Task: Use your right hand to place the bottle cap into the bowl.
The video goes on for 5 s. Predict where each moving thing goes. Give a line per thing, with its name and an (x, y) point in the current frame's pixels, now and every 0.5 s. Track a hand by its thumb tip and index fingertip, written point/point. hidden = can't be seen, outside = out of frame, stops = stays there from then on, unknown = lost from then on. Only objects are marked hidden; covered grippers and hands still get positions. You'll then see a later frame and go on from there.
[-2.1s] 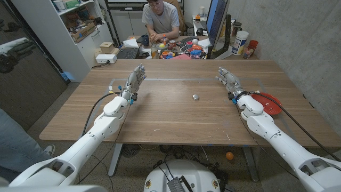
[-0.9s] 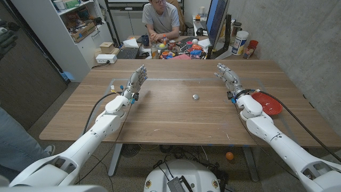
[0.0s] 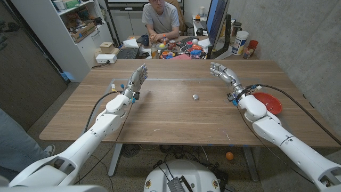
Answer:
right robot hand: (210, 73)/(211, 62) (207, 75)/(206, 66) (202, 80)/(202, 70) (201, 84)/(200, 73) (201, 89)/(197, 78) (199, 94)/(195, 82) (196, 97)/(192, 87) (196, 98)/(191, 89) (197, 100)/(192, 91) (198, 100)/(193, 94) (198, 100)/(193, 94)

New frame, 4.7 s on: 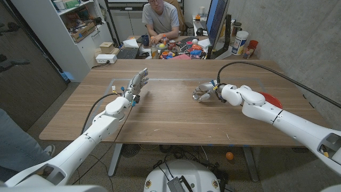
silver bottle cap: (196, 97) (196, 96) (196, 96) (196, 95) (200, 86) (206, 82) (215, 80) (225, 83) (236, 85) (247, 88) (253, 91)
left robot hand: (147, 68)/(148, 71) (147, 69)/(148, 72) (148, 70)/(149, 73) (149, 70)/(150, 73) (150, 69)/(151, 71) (150, 68)/(152, 71) (152, 67)/(153, 71) (153, 67)/(154, 70) (154, 67)/(155, 70) stops
right robot hand: (198, 100)/(193, 94) (198, 99)/(193, 94) (197, 99)/(193, 94) (198, 98)/(194, 93) (201, 89)/(198, 84) (208, 84)/(205, 79) (216, 82)/(214, 77) (227, 85)/(225, 80) (238, 87)/(235, 83) (248, 90)/(246, 86) (255, 93)/(252, 89)

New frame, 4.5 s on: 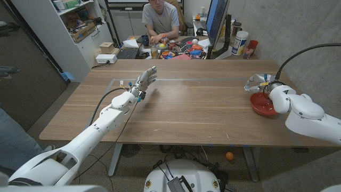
silver bottle cap: (247, 88) (253, 91) (260, 95) (265, 98) (265, 100) (265, 103) (265, 104) (263, 104) (261, 104) stops
right robot hand: (248, 90)/(246, 86) (255, 93)/(252, 89) (261, 97)/(259, 93) (266, 100)/(264, 96) (266, 102)/(264, 98) (266, 105)/(264, 100) (266, 106)/(263, 102) (265, 107)/(262, 101) (265, 107)/(262, 99) (264, 104)/(263, 97) (263, 101)/(264, 95)

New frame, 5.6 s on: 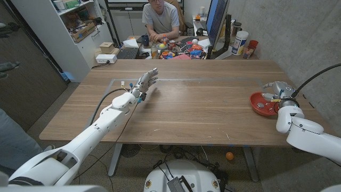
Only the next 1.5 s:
right robot hand: (262, 94)/(263, 87) (255, 86)/(257, 78) (249, 74)/(250, 68) (240, 69)/(242, 64)

